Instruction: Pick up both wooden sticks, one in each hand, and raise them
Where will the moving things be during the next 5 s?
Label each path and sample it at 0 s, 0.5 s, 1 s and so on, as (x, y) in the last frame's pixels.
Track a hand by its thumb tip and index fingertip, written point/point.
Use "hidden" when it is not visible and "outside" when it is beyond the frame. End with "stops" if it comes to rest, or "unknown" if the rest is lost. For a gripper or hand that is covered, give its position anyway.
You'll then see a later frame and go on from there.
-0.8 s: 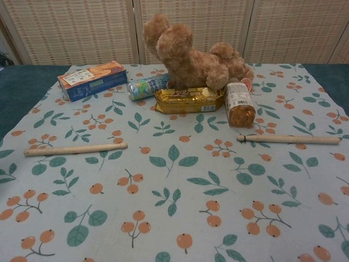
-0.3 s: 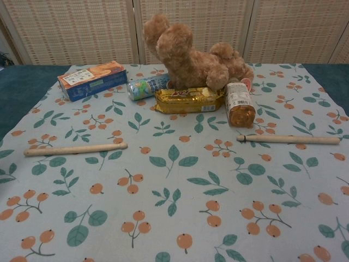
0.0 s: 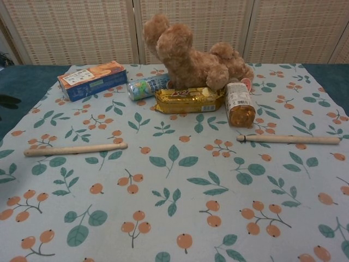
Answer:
plain wooden drumstick: (75, 150) (75, 150) (75, 150) (75, 150) (75, 152) (76, 149) (73, 142) (60, 108) (49, 60) (43, 35) (37, 30)
left robot hand: (0, 136)/(21, 101) (44, 153)/(66, 113) (65, 157)/(83, 126) (66, 156)/(80, 137) (65, 157)/(72, 146) (67, 155)/(68, 147) (68, 149)/(66, 141) (58, 115)/(54, 107) (47, 68)/(42, 60) (40, 43)/(34, 35) (35, 38)/(29, 30)
right robot hand: outside outside outside outside outside outside outside outside outside (344, 139)/(321, 112) (324, 143)/(309, 124)

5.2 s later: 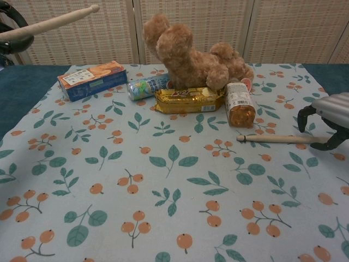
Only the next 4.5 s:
plain wooden drumstick: (34, 29) (33, 38) (30, 43) (26, 43) (38, 37) (62, 21) (67, 5) (79, 3) (83, 13) (80, 46)
wooden drumstick with black band: (288, 140) (287, 140) (284, 141) (291, 130) (280, 80) hidden (244, 3) (227, 2) (228, 9) (263, 38)
left robot hand: (33, 37)/(27, 29) (32, 45)/(26, 37) (28, 51)/(22, 43) (24, 50)/(18, 43) (38, 45)/(32, 36) (64, 28)/(58, 20) (77, 5)/(70, 3) (92, 2)/(86, 0) (91, 15)/(87, 9) (75, 56)/(71, 45)
right robot hand: (311, 145)/(302, 131) (308, 147)/(302, 138) (303, 145)/(298, 138) (311, 136)/(306, 128) (305, 78)/(301, 70) (299, 6)/(298, 1) (262, 17)/(265, 7) (238, 22)/(243, 12) (242, 39)/(246, 28) (287, 68)/(289, 58)

